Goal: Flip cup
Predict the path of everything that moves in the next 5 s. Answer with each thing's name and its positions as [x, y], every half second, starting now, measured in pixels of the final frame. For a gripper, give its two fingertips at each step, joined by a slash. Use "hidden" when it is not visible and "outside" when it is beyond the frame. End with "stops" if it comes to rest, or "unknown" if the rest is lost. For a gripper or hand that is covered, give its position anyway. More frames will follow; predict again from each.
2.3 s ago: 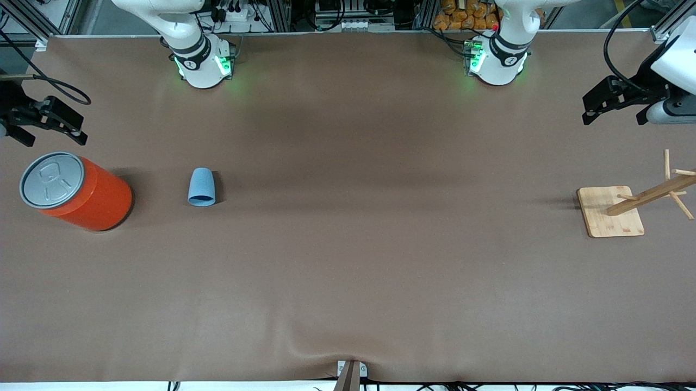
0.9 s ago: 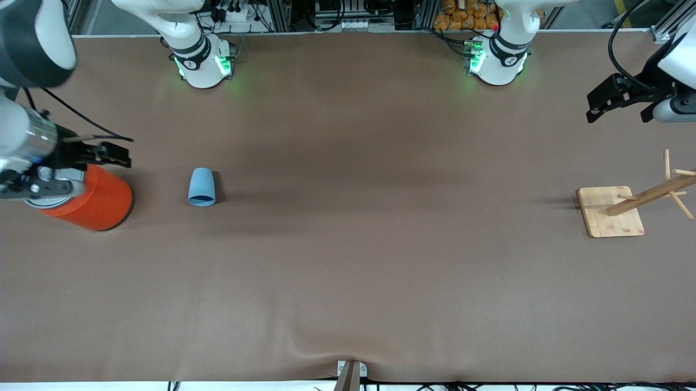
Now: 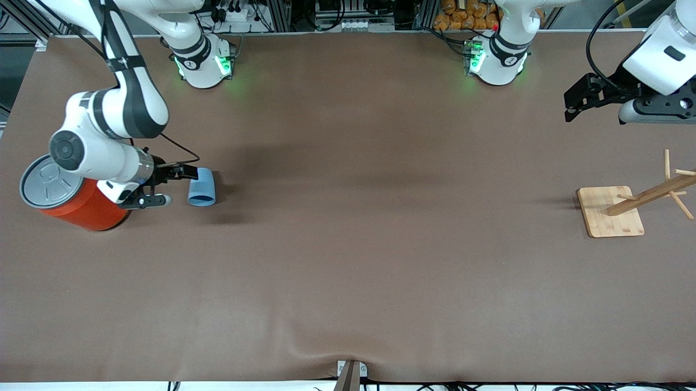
blue cup: [202, 187] [202, 187] [204, 188] [205, 191] [208, 202] [315, 210] [360, 193] [375, 186] [380, 184] stops
robot's left gripper: [568, 119]/[617, 121] [561, 121]/[609, 124] [561, 123]/[610, 126] [561, 124]/[610, 126] [562, 124]/[611, 127] [564, 124]/[612, 127] [564, 124]/[613, 126] [564, 123]/[613, 126] [540, 129]/[584, 134] [507, 140]/[549, 149] [484, 174]/[521, 182]
robot's right gripper: [166, 179]/[195, 176] [178, 181]/[206, 177] [189, 188]/[215, 183] [192, 192]/[215, 188] [194, 206]/[219, 198] [297, 216]/[318, 197] [361, 204]/[367, 181] [379, 195]/[382, 174] [382, 193]/[384, 173] [380, 197]/[382, 173] [376, 190]/[379, 165]

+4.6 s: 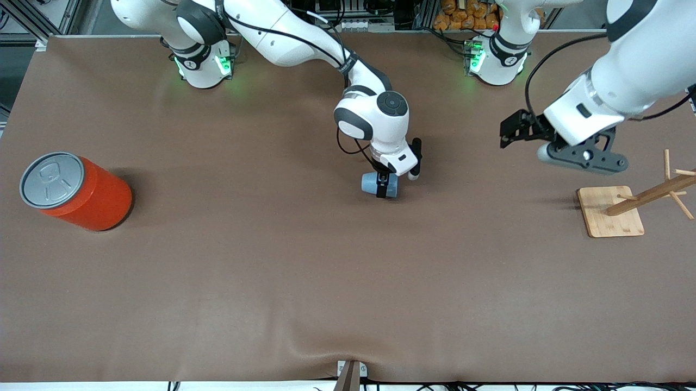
robot's left gripper: [503, 145]/[544, 154] [482, 177]/[519, 185] [457, 192]/[486, 196] [449, 193]/[476, 195] [447, 190]/[469, 193] [443, 191]/[465, 192] [436, 175]/[456, 178] [413, 171]/[433, 175] [404, 171]/[420, 175] [397, 173]/[409, 177] [391, 173]/[403, 176]
robot's right gripper: [380, 197]/[383, 173] [376, 187]/[379, 162] [341, 201]/[352, 173] [228, 253]/[259, 227] [84, 237]/[127, 222] [66, 192]/[109, 192] [48, 148]/[93, 150] [42, 157]/[87, 159] [30, 147]/[78, 149] [26, 142]/[73, 145] [27, 134]/[73, 137]

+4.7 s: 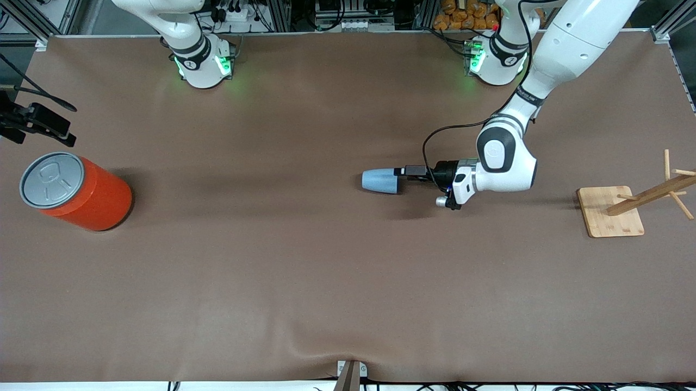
blue cup: [381, 181] [381, 181] [381, 181] [383, 185] [401, 197] [444, 210] [498, 216] [521, 214] [519, 209] stops
robot's left gripper: [394, 172]/[406, 176] [386, 173]/[397, 176] [384, 176]/[391, 179] [380, 180]/[381, 180] [392, 194]/[393, 194] [444, 209]/[445, 210] [498, 213]/[501, 213] [508, 210]/[510, 210] [509, 209]/[511, 209] [505, 212]/[525, 213] [551, 188]/[592, 186]

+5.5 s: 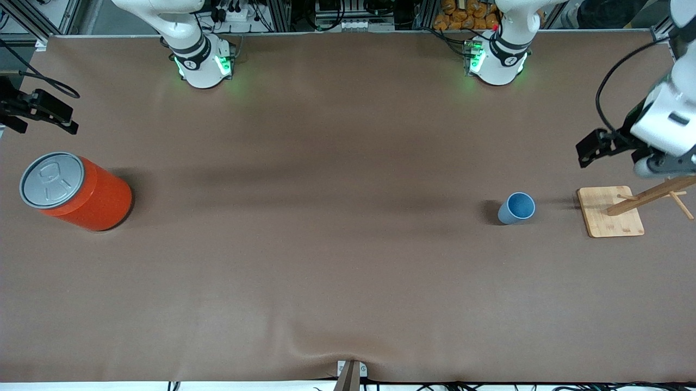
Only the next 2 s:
robot's left gripper: [582, 164]/[631, 160] [586, 147]/[636, 143] [604, 142]/[656, 139] [605, 134]/[654, 131] [601, 125]/[647, 122]

